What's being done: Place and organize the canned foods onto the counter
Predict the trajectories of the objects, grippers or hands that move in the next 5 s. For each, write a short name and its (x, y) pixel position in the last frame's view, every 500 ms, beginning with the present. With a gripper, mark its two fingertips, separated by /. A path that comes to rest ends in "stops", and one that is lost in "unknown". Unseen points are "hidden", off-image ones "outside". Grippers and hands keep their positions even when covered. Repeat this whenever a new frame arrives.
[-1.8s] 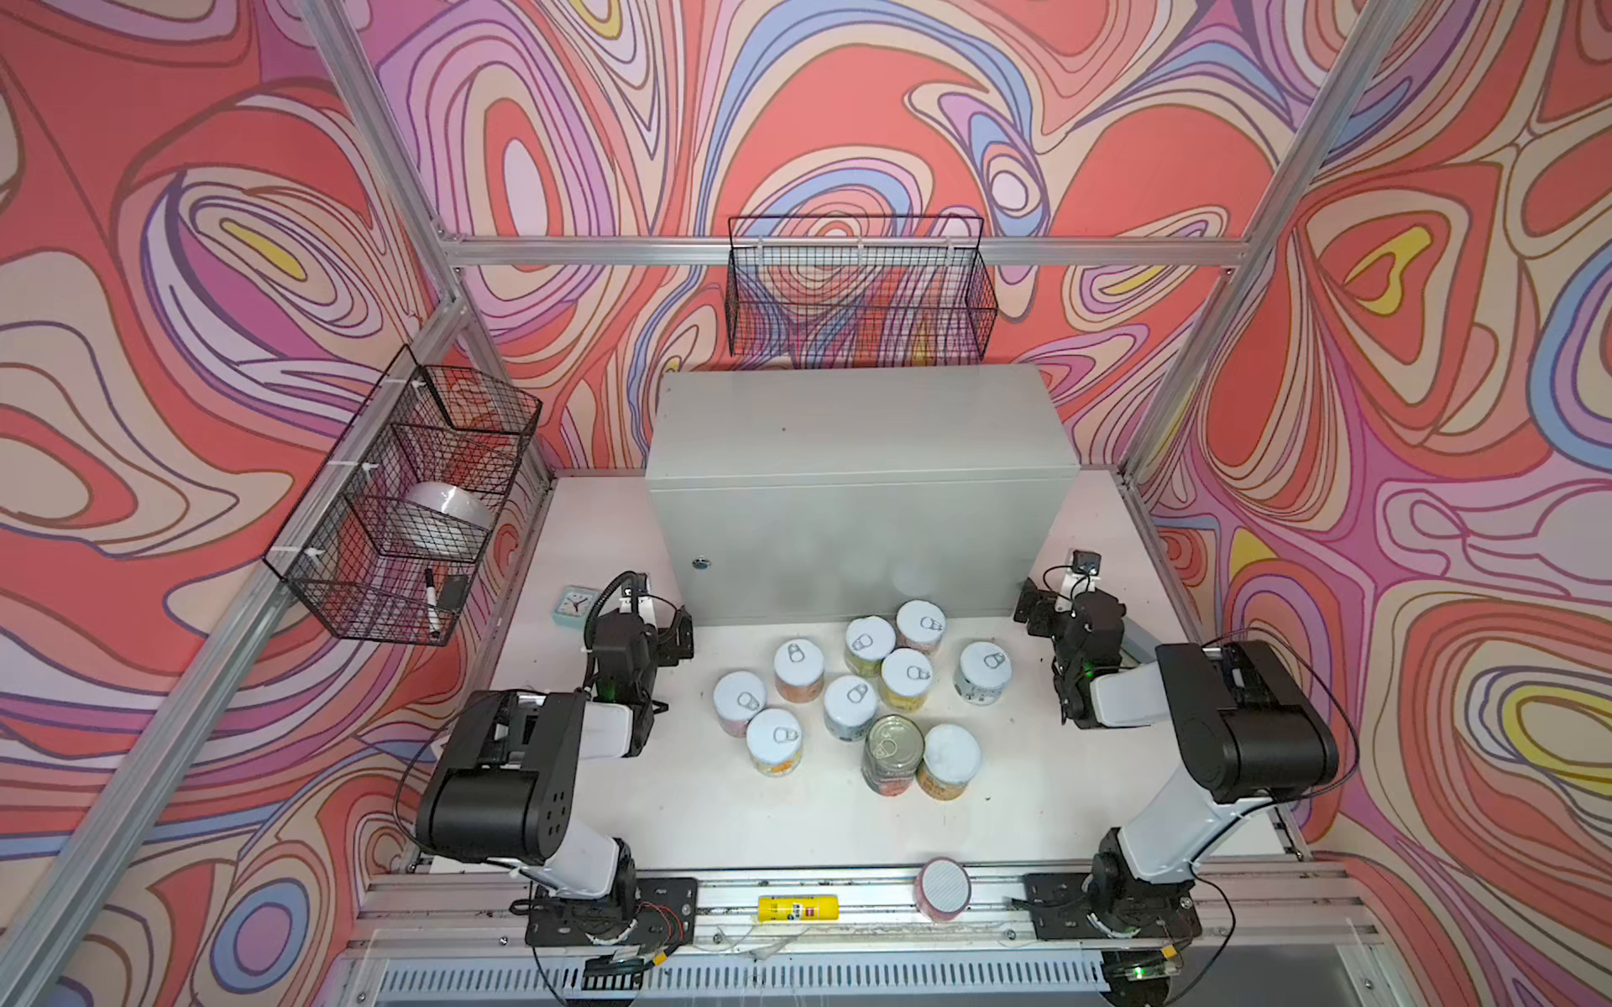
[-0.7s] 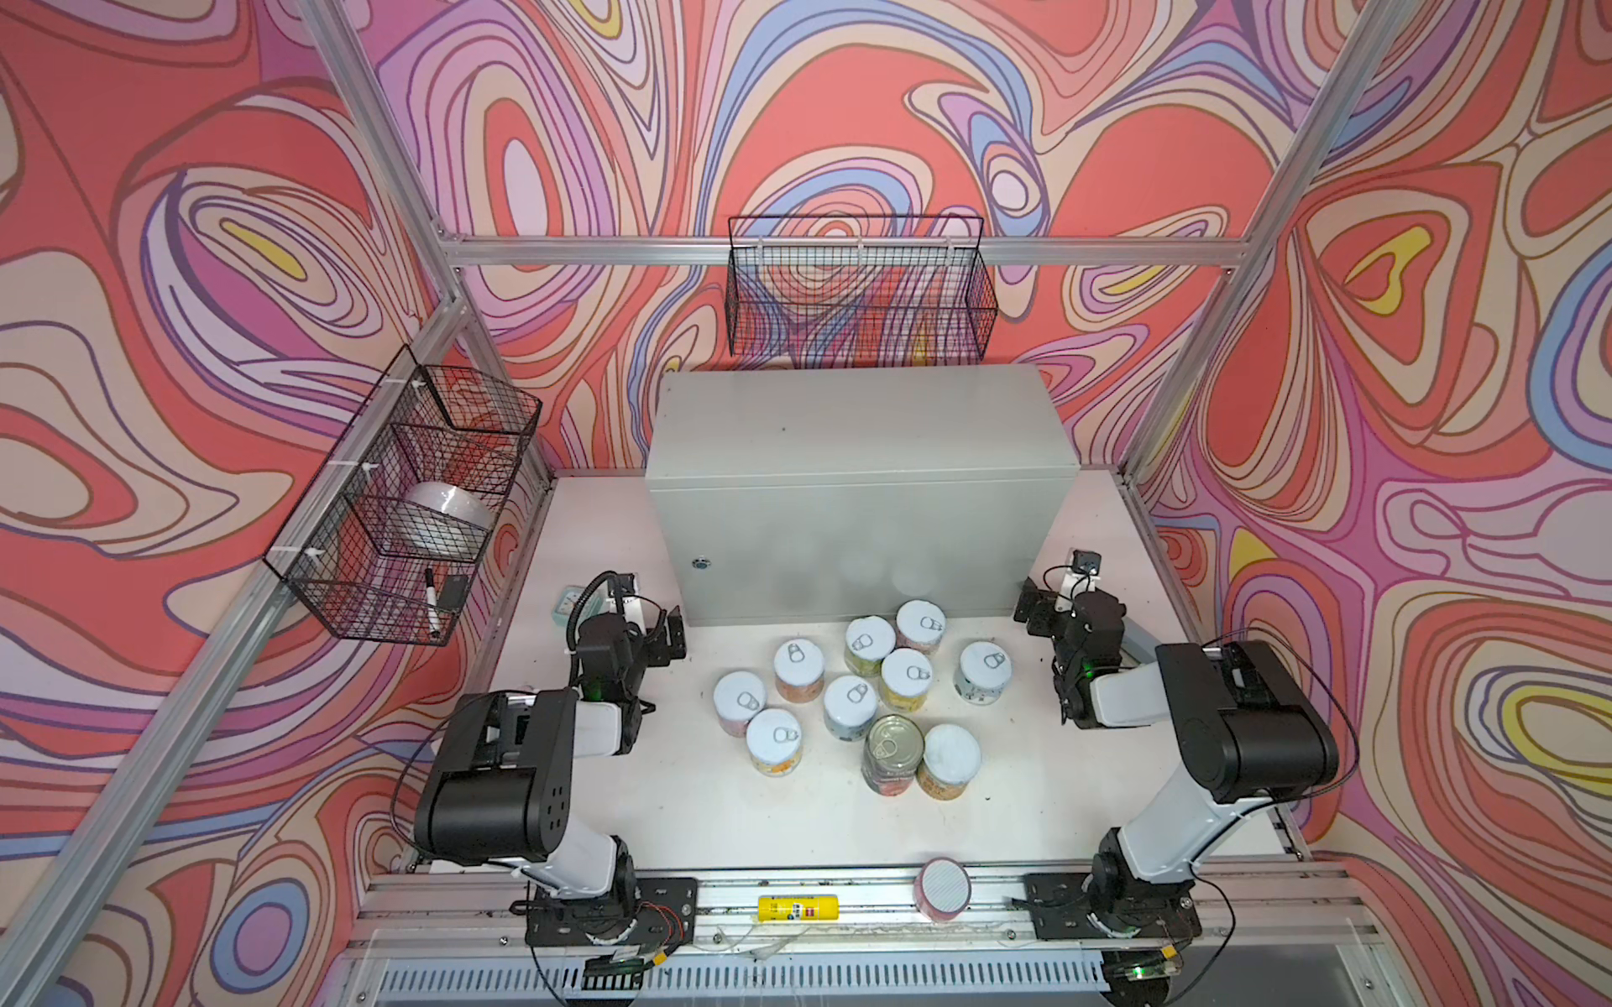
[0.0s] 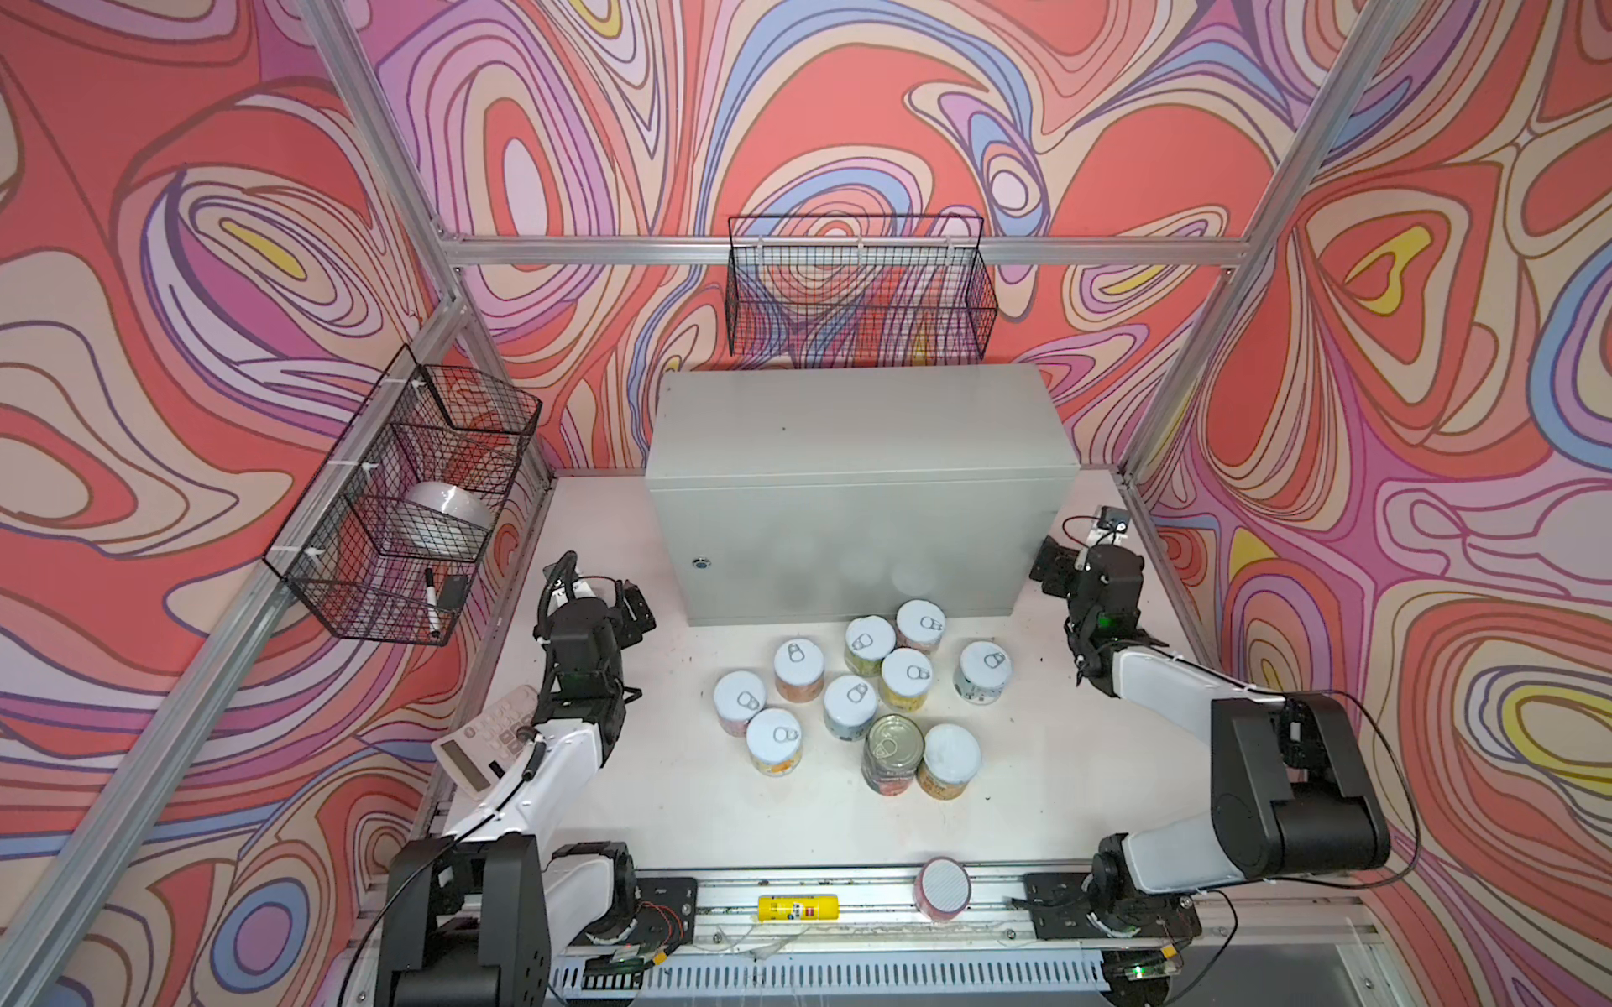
robot's left gripper: (565, 609)/(628, 585) (585, 633)/(649, 603) (605, 650)/(675, 628) (722, 667)/(787, 683) (836, 715)/(895, 758) (858, 726)/(915, 771) (865, 736)/(921, 779) (867, 725)/(923, 764) (875, 722)/(926, 755) (877, 717)/(920, 743) (863, 717)/(907, 745)
robot's right gripper: (1045, 541)/(1104, 555) (1023, 573)/(1084, 590) (969, 652)/(1026, 655) (932, 711)/(988, 698) (980, 689)/(1043, 697) stops

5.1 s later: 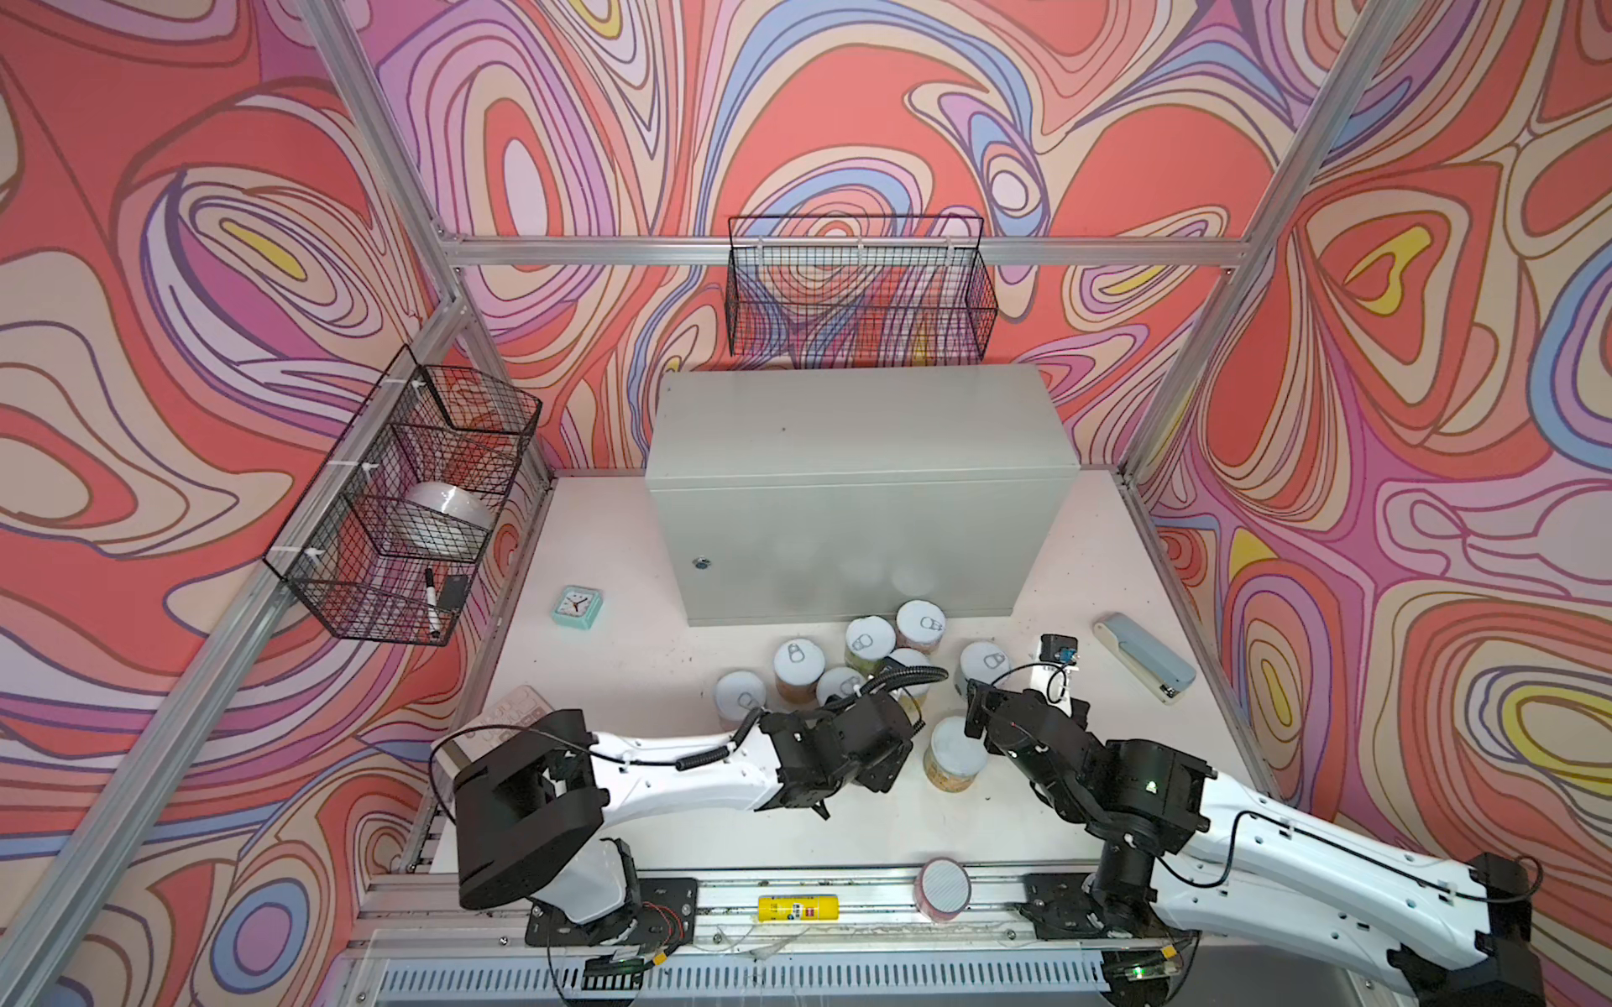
dark blue tomato can: (892, 733) hidden hidden (814, 418) stops
robot's left gripper: (858, 714)/(902, 743) (855, 562)/(912, 591) (812, 400)/(875, 418) (800, 406)/(857, 421) (785, 389)/(841, 396) (786, 387)/(842, 393) (784, 353)/(860, 360) (642, 348)/(733, 351) (669, 427)/(737, 422) (692, 424)/(753, 418) (694, 422)/(753, 416)
robot's right gripper: (970, 683)/(1036, 693) (1004, 626)/(1066, 651) (987, 587)/(1048, 608) (986, 571)/(1048, 592) (980, 557)/(1042, 577) (968, 557)/(1032, 575) (955, 533)/(1018, 545) (901, 442)/(965, 437) (808, 446)/(869, 425) (780, 438)/(842, 418) (785, 417)/(834, 404)

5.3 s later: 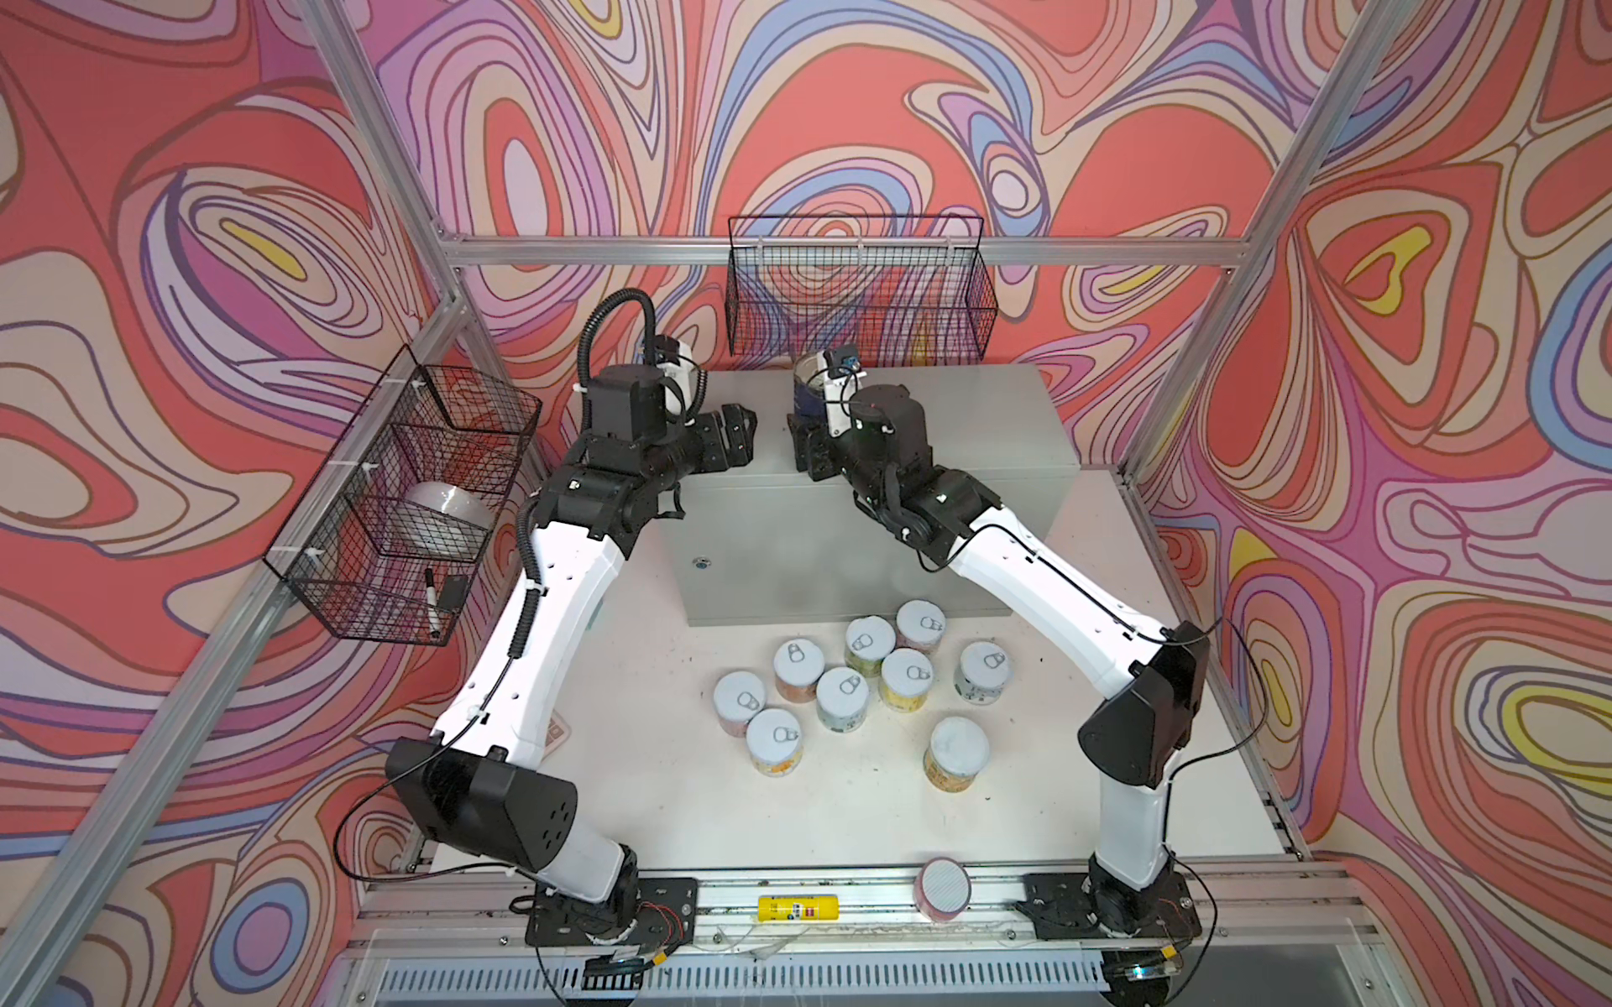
dark blue tomato can: (821, 403) (939, 373) (992, 368) (998, 357) stops
robot's left gripper: (695, 425)/(754, 418) (702, 428)/(759, 422) (708, 427)/(763, 420) (713, 423)/(768, 417) (714, 422)/(773, 417) (713, 422)/(775, 419) (703, 426)/(768, 424) (734, 486)/(806, 501) (768, 602)/(835, 634) (799, 660)/(858, 690) (799, 670)/(856, 697)
robot's right gripper: (793, 416)/(843, 402) (905, 384)/(956, 380) (958, 375)/(1010, 374) (966, 363)/(1017, 366) (969, 359)/(1020, 363) (960, 372)/(1025, 376) (993, 374)/(1070, 377) (905, 569)/(971, 544) (946, 689)/(1012, 680) (947, 742)/(1013, 740) (924, 749)/(986, 749)

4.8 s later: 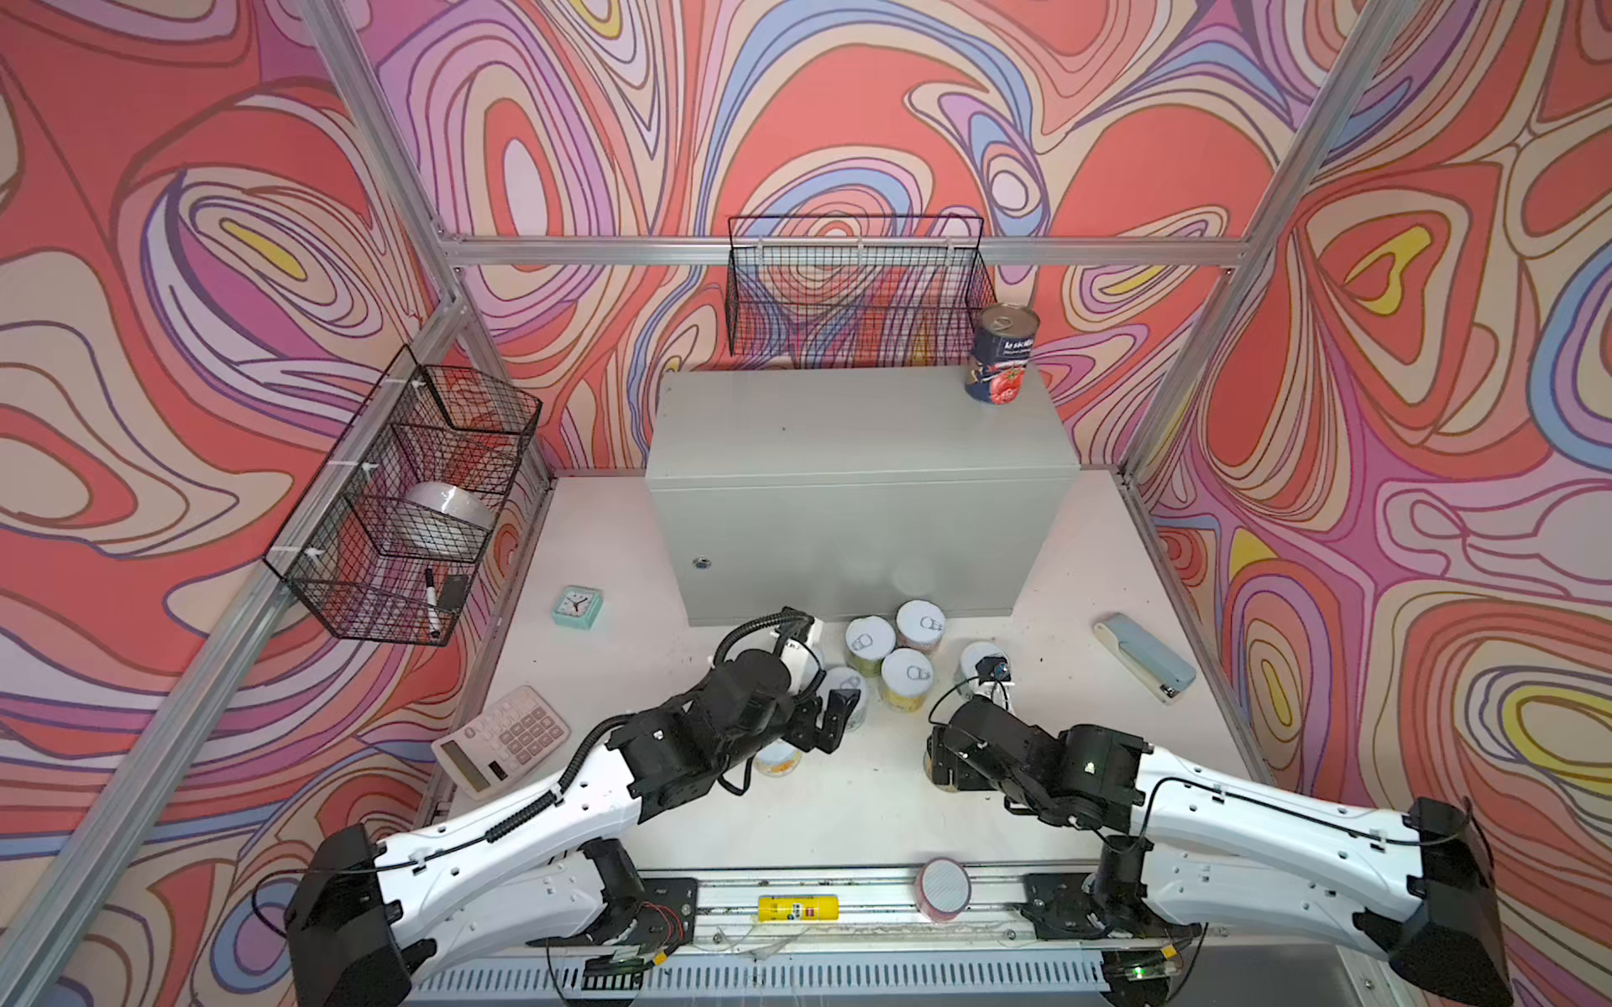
yellow-orange can with white lid: (955, 753) hidden hidden hidden hidden hidden (971, 483) (1006, 424) stops
robot's left gripper: (800, 666)/(857, 695) (798, 672)/(854, 698) (790, 674)/(847, 699) (787, 673)/(845, 697) (786, 671)/(844, 694) (777, 625)/(837, 646) (779, 610)/(837, 633) (783, 598)/(842, 619) (794, 592)/(852, 614) stops
robot's right gripper: (930, 743)/(993, 743) (920, 749)/(979, 750) (923, 746)/(978, 750) (922, 736)/(974, 741) (936, 739)/(987, 740) (891, 608)/(951, 599) (942, 468)/(1009, 458) (988, 410)/(1051, 409) stops

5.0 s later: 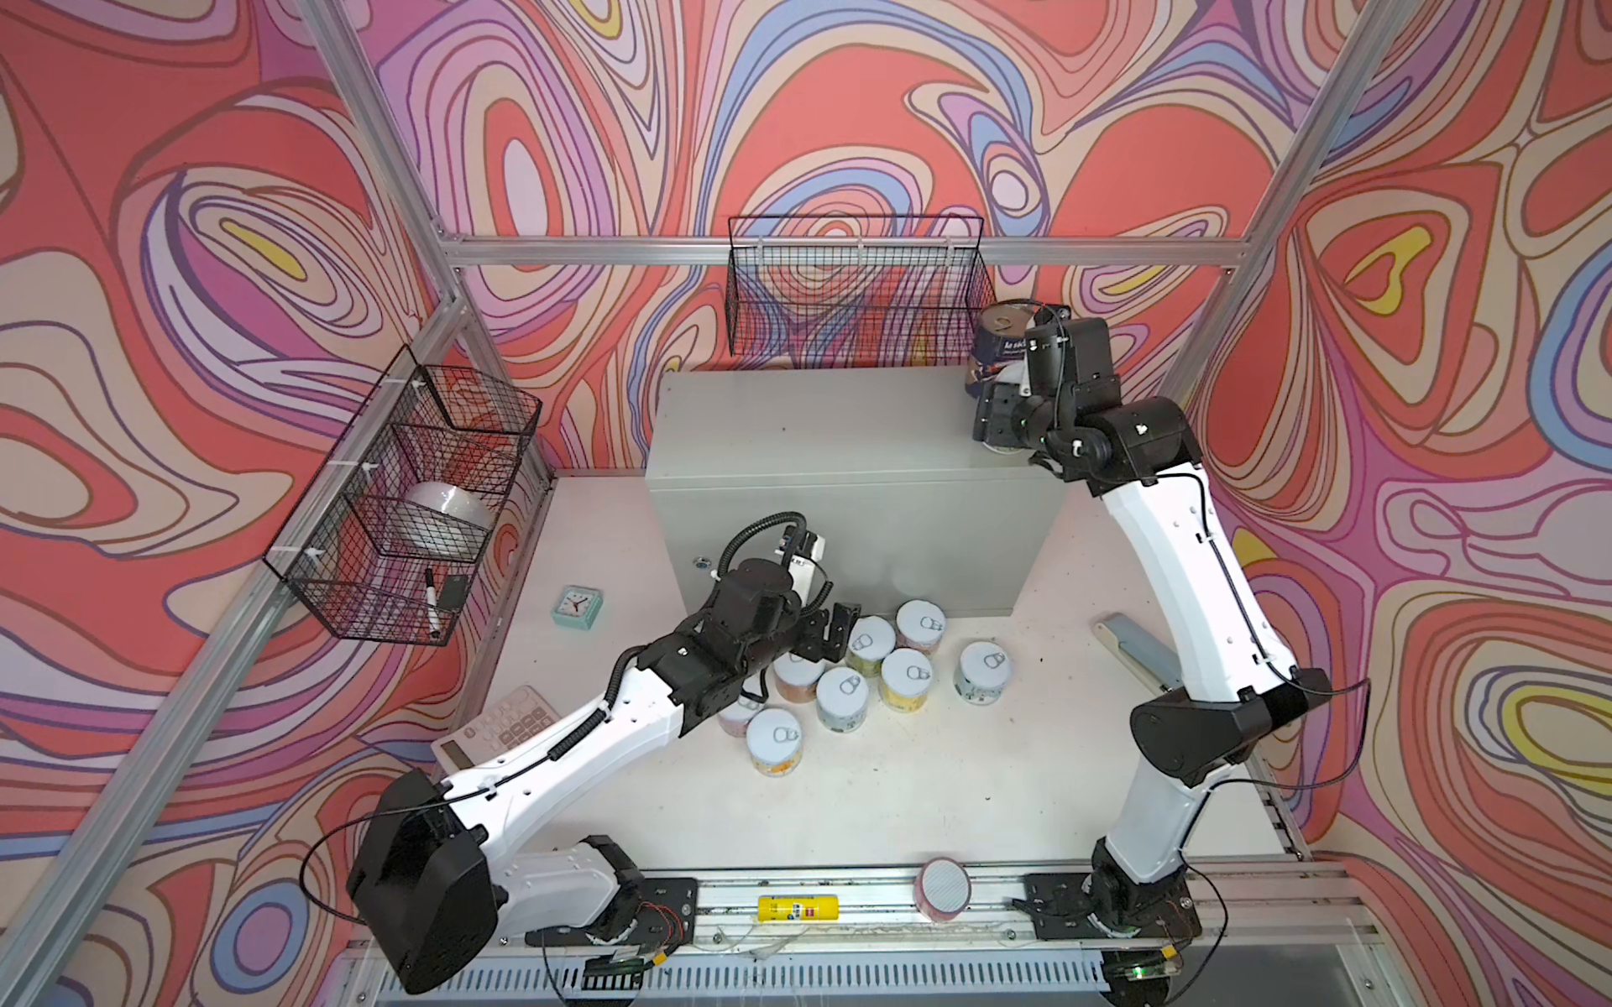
robot's right gripper: (983, 405)/(1041, 409) (986, 405)/(1044, 410) (983, 406)/(1042, 410) (983, 380)/(1056, 388) (981, 399)/(1054, 403) (979, 380)/(1052, 381) (1039, 372)/(1089, 375) (995, 469)/(1033, 473) (998, 451)/(1031, 456) (1003, 426)/(1035, 432) (1001, 421)/(1034, 427)

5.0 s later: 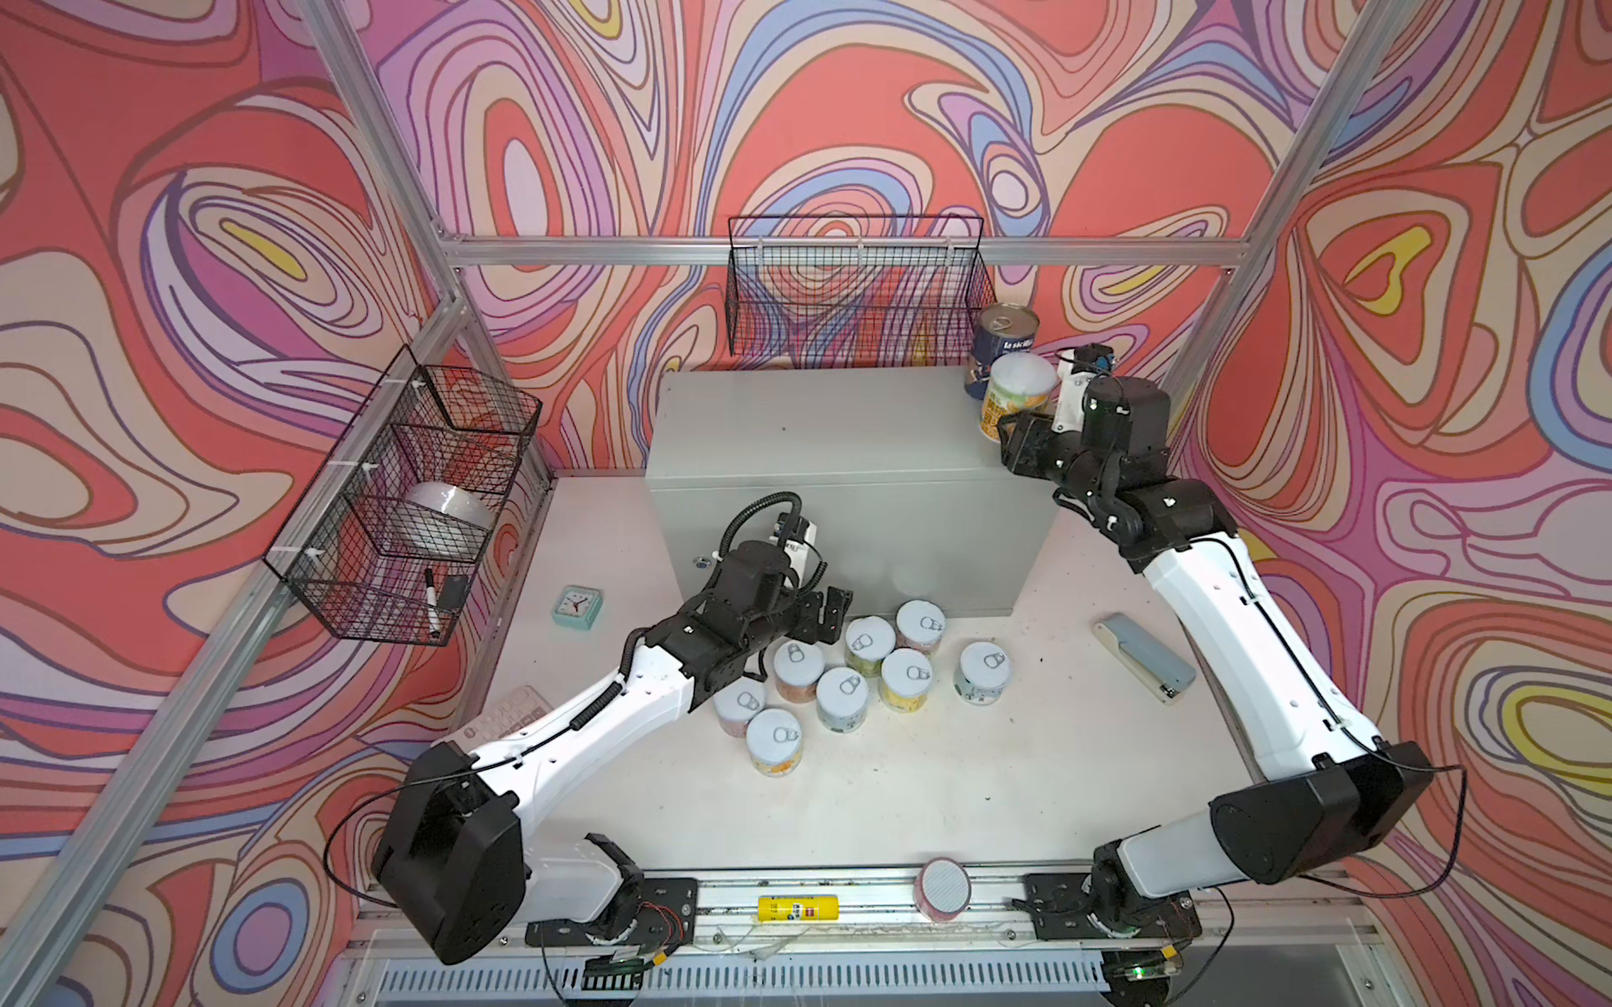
short pale teal pull-tab can: (982, 670) (982, 670) (982, 670) (982, 670) (982, 670) (982, 670) hidden hidden hidden hidden (990, 592)
robot's left gripper: (793, 579)/(849, 596) (766, 585)/(829, 599) (758, 641)/(821, 662) (767, 640)/(827, 659) (770, 652)/(828, 670) (771, 649)/(828, 666) (773, 650)/(829, 668) (774, 652)/(830, 668) (774, 654)/(829, 670) (773, 655)/(829, 671) (770, 626)/(827, 643)
robot's right gripper: (1001, 421)/(1034, 427) (1022, 466)/(1070, 471) (985, 637)/(1033, 639) (989, 656)/(1051, 664) (987, 668)/(1052, 677) (964, 665)/(1024, 675) (955, 669)/(1011, 680) (954, 670)/(1003, 680) (956, 668)/(1002, 679) (959, 674)/(1005, 684) (954, 594)/(1006, 600)

